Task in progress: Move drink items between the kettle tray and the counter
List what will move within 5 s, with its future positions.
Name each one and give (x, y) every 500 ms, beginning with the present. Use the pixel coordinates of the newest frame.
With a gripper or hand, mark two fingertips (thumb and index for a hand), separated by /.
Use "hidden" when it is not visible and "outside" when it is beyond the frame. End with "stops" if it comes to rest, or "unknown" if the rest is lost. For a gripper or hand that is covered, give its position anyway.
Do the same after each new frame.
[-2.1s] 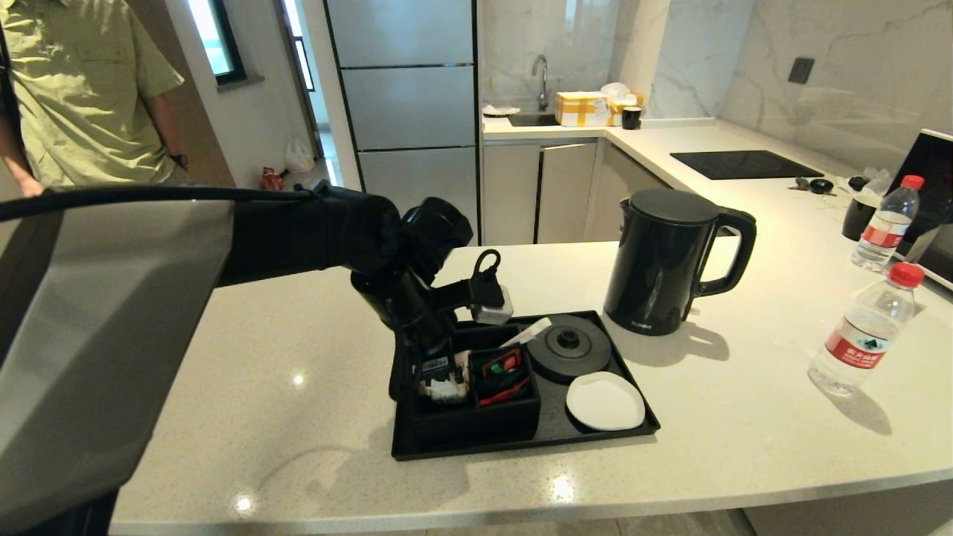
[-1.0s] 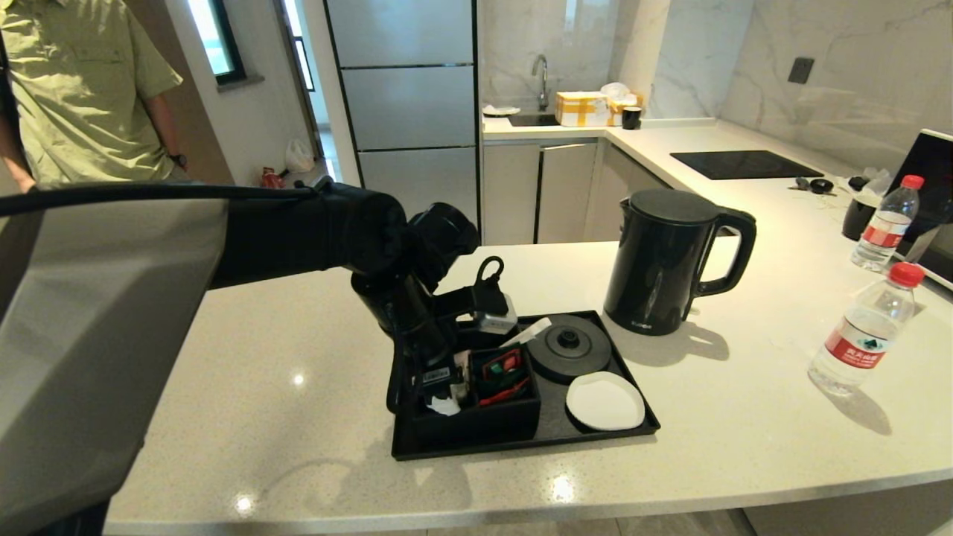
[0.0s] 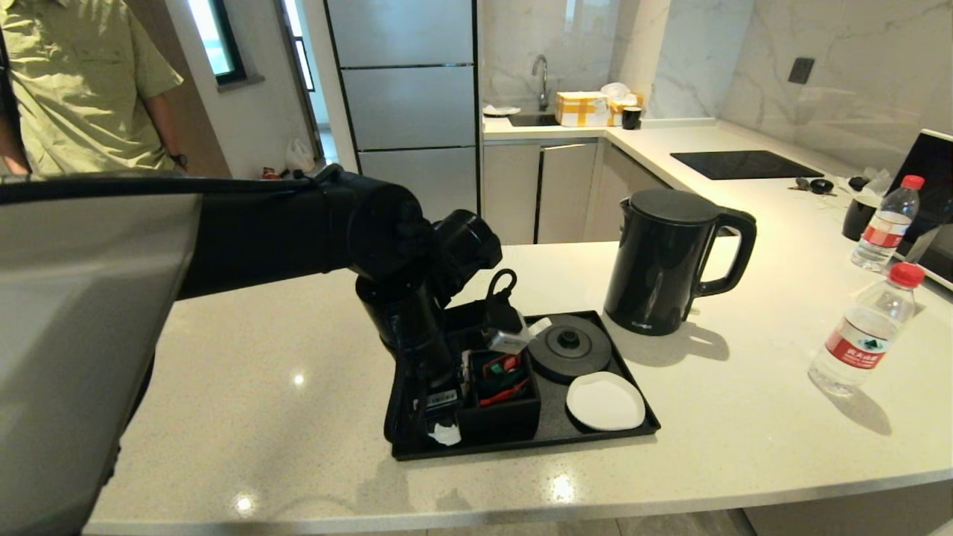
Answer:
pink and black tea packet: (444, 381) hidden hidden (444, 381) hidden hidden hidden (439, 352) (409, 313) (374, 319) (339, 358)
robot's left gripper: (438, 362)/(452, 442) (447, 351)/(466, 424) (449, 347)/(469, 418) (441, 357)/(458, 431) (439, 358)/(456, 432) (444, 378)/(453, 414) (449, 392)/(449, 395) (458, 326)/(459, 328) (419, 286)/(421, 287) (340, 292)/(343, 293) (294, 343)/(297, 343)

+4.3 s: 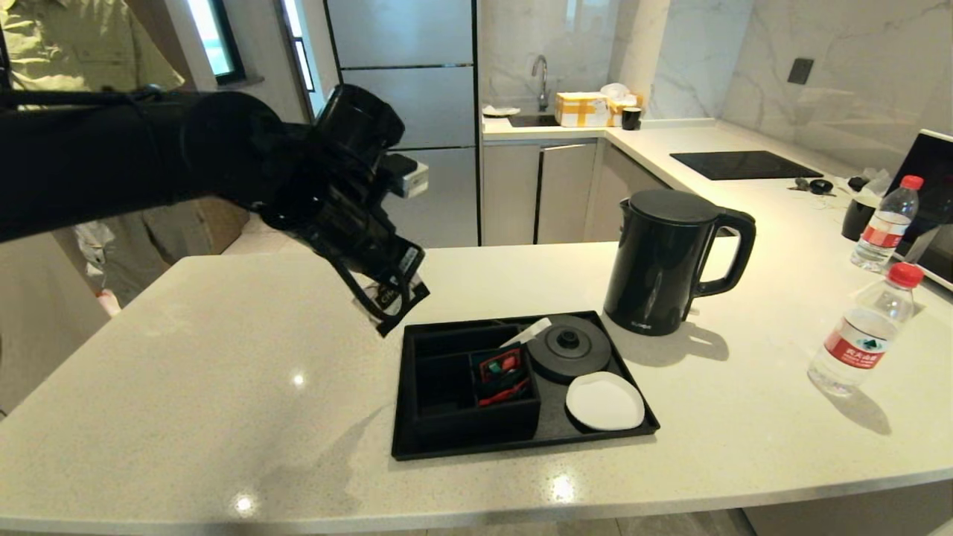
pink and black tea packet: (390, 301) (355, 340) (320, 379) (292, 412) stops
robot's left gripper: (393, 270)/(396, 272) (307, 330)/(310, 331) (287, 360)/(290, 360) (279, 376)/(298, 378) (265, 366)/(320, 371) (254, 348)/(325, 349) (221, 338)/(279, 332) (81, 322)/(86, 319) outside outside outside

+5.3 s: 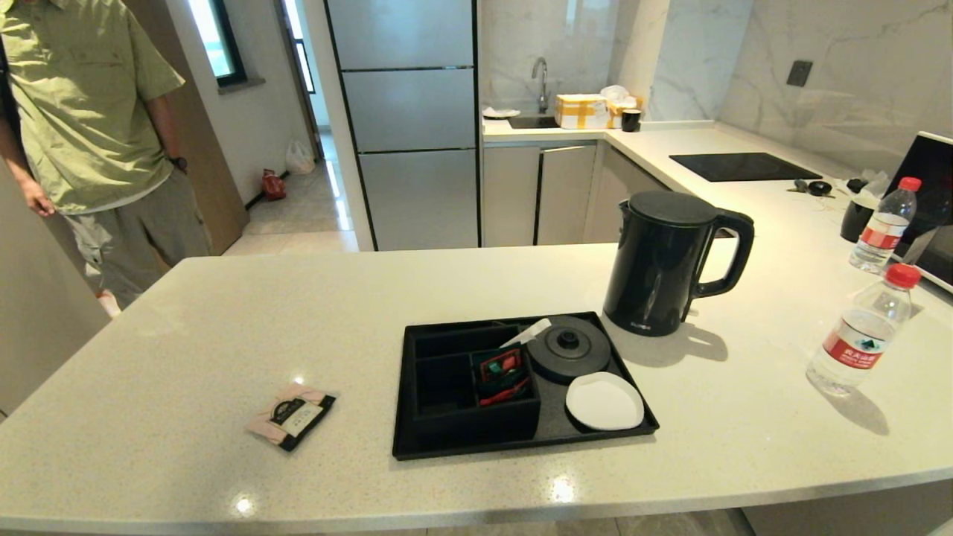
robot's right gripper: outside outside outside outside outside outside outside (919, 378)/(920, 377) outside outside (865, 346)/(928, 364)

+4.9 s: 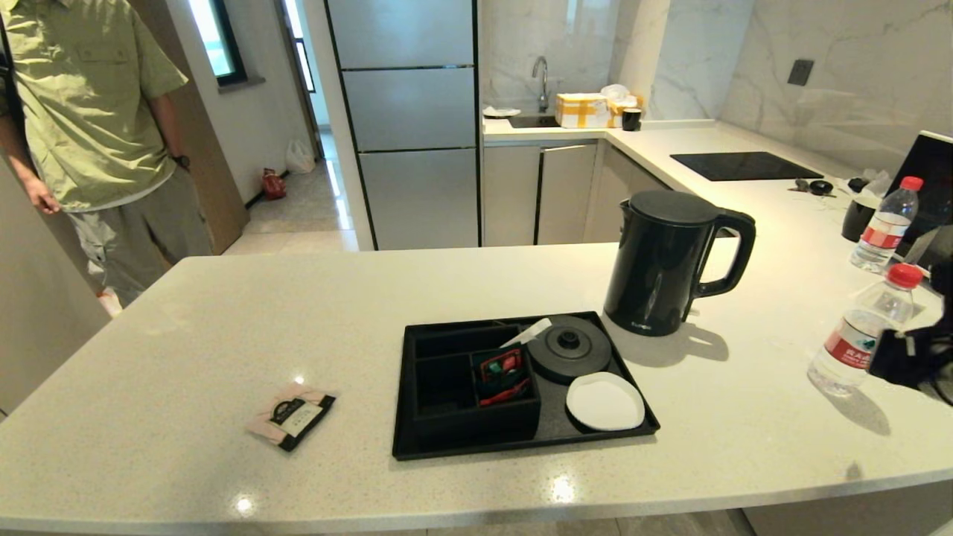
clear water bottle with red cap: (862, 332) (862, 332) (862, 332) (862, 332) (864, 332) (866, 332) (867, 332) (868, 332) (806, 301) (715, 323) (657, 317)
robot's right gripper: (874, 358)/(932, 374) (817, 332)/(894, 355) (819, 336)/(902, 364) (823, 332)/(909, 361) (815, 334)/(900, 363) (815, 333)/(901, 362) (824, 336)/(886, 356) (835, 340)/(877, 353) (778, 311)/(823, 318) (676, 343)/(718, 345) (626, 334)/(664, 337)

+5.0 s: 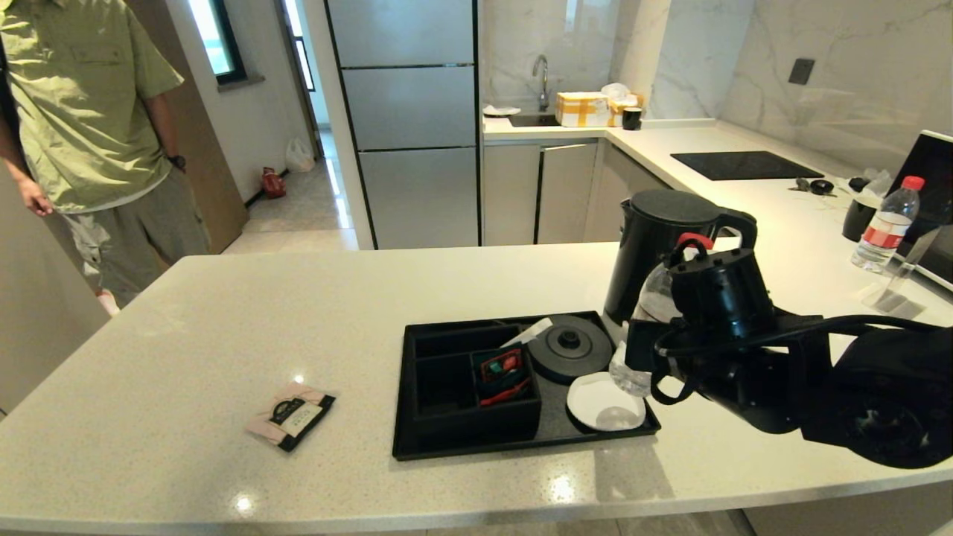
clear water bottle with red cap: (657, 317) (638, 330) (623, 341) (618, 349) (613, 355) stops
robot's right gripper: (626, 334)/(664, 337) (602, 354)/(640, 353) (597, 362)/(635, 361) (593, 366)/(630, 366) (586, 367)/(627, 366) (580, 365)/(643, 364) (590, 372)/(666, 366) (684, 331)/(761, 337) outside outside outside

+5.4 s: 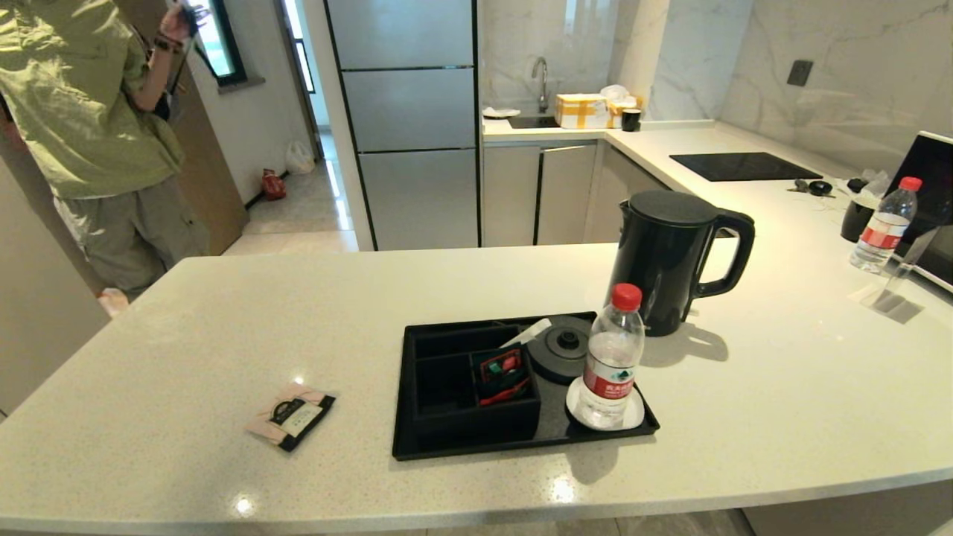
hand on the left: (21, 140)/(18, 149) (55, 196)/(47, 205) (82, 207)/(80, 220) (78, 194)/(76, 206) (74, 182)/(73, 191) (77, 185)/(75, 195) (86, 187)/(80, 199) (56, 195)/(52, 208) (9, 210)/(7, 222) outside outside
hand on the right: (177, 7)/(189, 12) (115, 5)/(111, 0) (124, 9)/(116, 6) (151, 75)/(149, 76) (177, 140)/(182, 146) outside outside outside outside outside outside
robot's left gripper: outside outside outside outside outside outside outside (180, 523)/(185, 523) (238, 470)/(291, 472) (241, 428)/(314, 426) (236, 439)/(315, 437)

